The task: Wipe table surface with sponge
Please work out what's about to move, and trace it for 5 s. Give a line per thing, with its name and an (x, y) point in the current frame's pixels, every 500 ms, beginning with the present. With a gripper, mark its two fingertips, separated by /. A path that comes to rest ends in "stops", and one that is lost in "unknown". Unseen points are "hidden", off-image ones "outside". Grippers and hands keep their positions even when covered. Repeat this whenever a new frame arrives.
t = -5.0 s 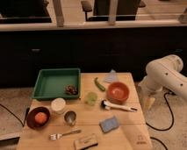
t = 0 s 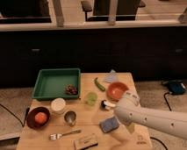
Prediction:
robot's right gripper: (131, 132)/(114, 115) (130, 131)/(112, 115) (129, 130)/(111, 114) (128, 129)/(110, 114) (127, 129)/(110, 114) stops

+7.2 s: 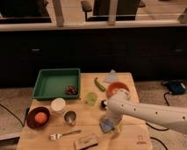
blue sponge: (110, 125) (111, 125) (111, 125) (112, 126) (113, 126) (114, 126) (115, 126) (117, 126) (118, 125) (119, 124) (117, 120)
robot's right gripper: (118, 133)/(101, 119) (117, 134)/(100, 119) (119, 134)/(102, 119) (117, 133)/(104, 121) (117, 132)/(107, 122) (114, 127)/(113, 125) (116, 126)/(115, 125) (118, 125)/(117, 124) (119, 125)/(117, 124) (120, 123)/(119, 122) (118, 118)/(117, 117)

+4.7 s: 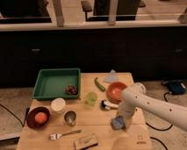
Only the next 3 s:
blue sponge: (120, 122) (114, 119) (109, 128) (116, 128) (116, 123) (109, 126) (104, 132)
robot's right gripper: (120, 121)/(119, 120) (113, 119)/(112, 118) (110, 128)/(108, 127) (117, 131)/(116, 130) (117, 120)/(116, 119) (106, 123)/(105, 122) (107, 132)/(106, 132)

